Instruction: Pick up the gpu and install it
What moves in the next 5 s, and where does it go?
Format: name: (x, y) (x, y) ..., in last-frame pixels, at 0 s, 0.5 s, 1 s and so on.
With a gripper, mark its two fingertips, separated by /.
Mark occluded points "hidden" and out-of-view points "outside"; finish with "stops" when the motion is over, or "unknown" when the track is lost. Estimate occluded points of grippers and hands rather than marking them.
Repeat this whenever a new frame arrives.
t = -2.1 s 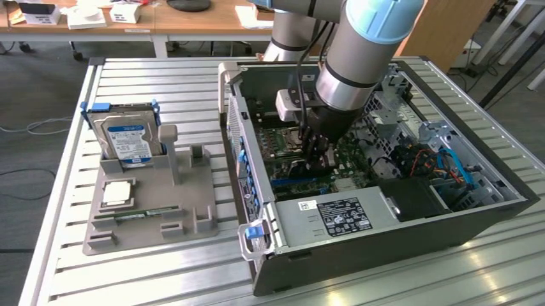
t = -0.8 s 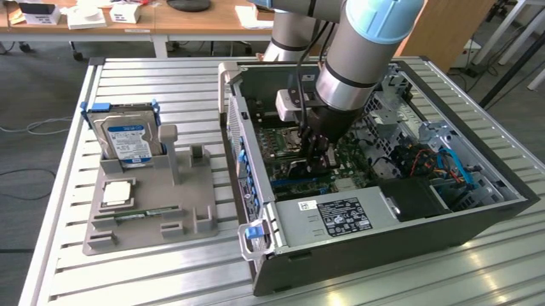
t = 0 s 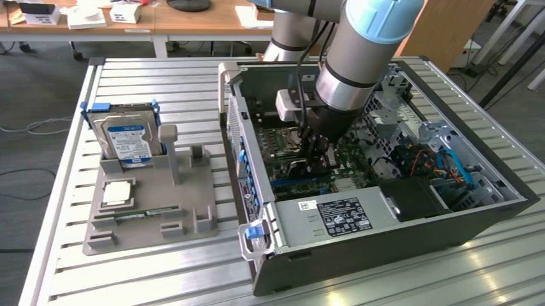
gripper: (301, 161)/(306, 174) (301, 161)/(306, 174) (302, 158)/(307, 171) (303, 154)/(308, 168) (305, 151)/(309, 164) (306, 147)/(311, 160) (307, 144)/(312, 157) (307, 144)/(312, 157) (307, 144)/(312, 157) (307, 144)/(312, 157) (308, 148)/(310, 153)

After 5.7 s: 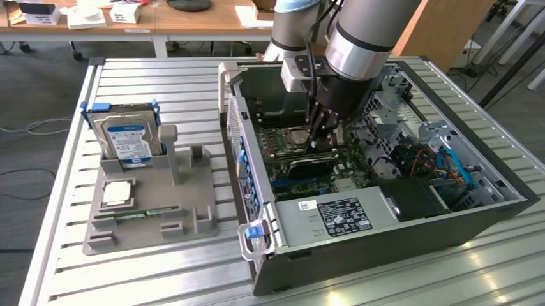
gripper: (309, 150)/(309, 151) (307, 151)/(307, 151) (304, 152)/(304, 152) (300, 153)/(300, 154) (297, 153)/(297, 154) (293, 154)/(293, 154) (291, 154)/(291, 154) stops

